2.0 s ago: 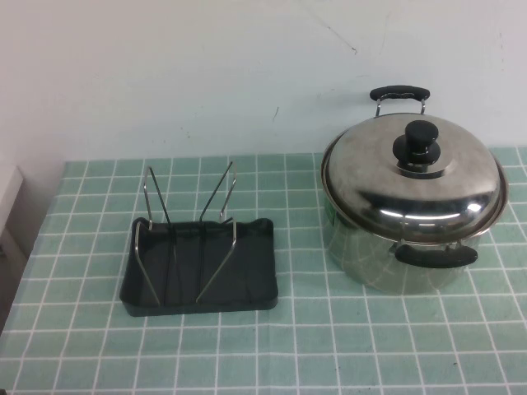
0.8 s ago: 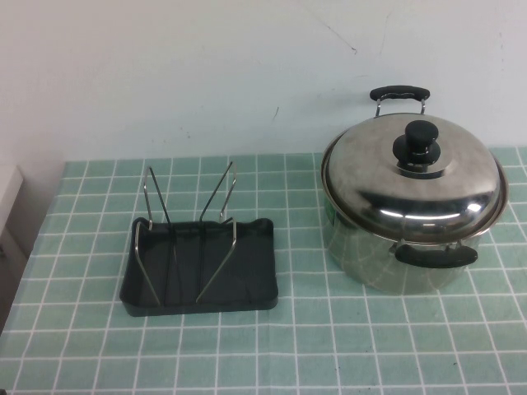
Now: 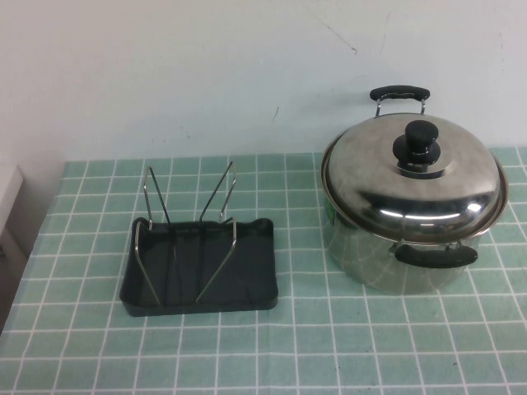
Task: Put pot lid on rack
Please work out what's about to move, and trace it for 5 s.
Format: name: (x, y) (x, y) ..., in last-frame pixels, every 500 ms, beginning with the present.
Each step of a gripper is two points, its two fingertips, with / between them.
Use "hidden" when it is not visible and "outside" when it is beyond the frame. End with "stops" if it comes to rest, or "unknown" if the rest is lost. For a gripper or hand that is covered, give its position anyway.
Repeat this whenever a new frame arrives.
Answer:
steel pot lid with black knob: (414, 177) (414, 177) (414, 177) (414, 177) (414, 177) (414, 177) (414, 177) (416, 174) (379, 135) (188, 252) (141, 252)
robot's left gripper: outside outside outside outside outside outside outside (13, 207)/(13, 207) (69, 253)/(56, 208) (103, 269)/(87, 225) (130, 274)/(124, 267)
robot's right gripper: outside outside outside outside outside (411, 115)/(450, 87) (397, 142)/(438, 118) (404, 131)/(425, 118) (387, 71)/(410, 44) (175, 219)/(190, 166) (163, 222)/(179, 166)

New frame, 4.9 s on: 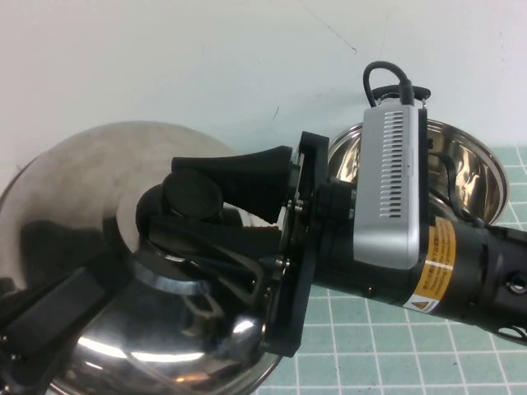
steel pot lid with black knob: (144, 263) (128, 209) (113, 155) (157, 174) (190, 194) (189, 204) (189, 210) stops
robot's left gripper: (130, 275)/(124, 267) (133, 260)/(130, 257) (143, 147)/(150, 144) (186, 167)/(194, 165) (221, 197)/(229, 197) (213, 200)/(241, 203) (174, 140)/(212, 149) (8, 1)/(28, 9) outside (25, 308)/(25, 308) (28, 378)/(28, 378)
robot's right gripper: (163, 220)/(181, 165) (173, 228)/(196, 130) outside outside outside outside outside outside outside outside outside

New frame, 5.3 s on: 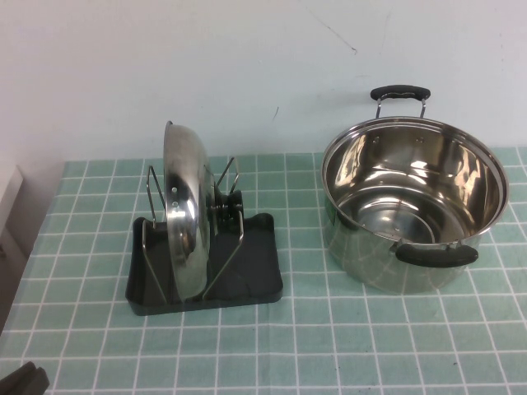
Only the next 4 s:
robot's left gripper: (30, 379)/(30, 380) (30, 380)/(30, 380) outside outside outside outside stops

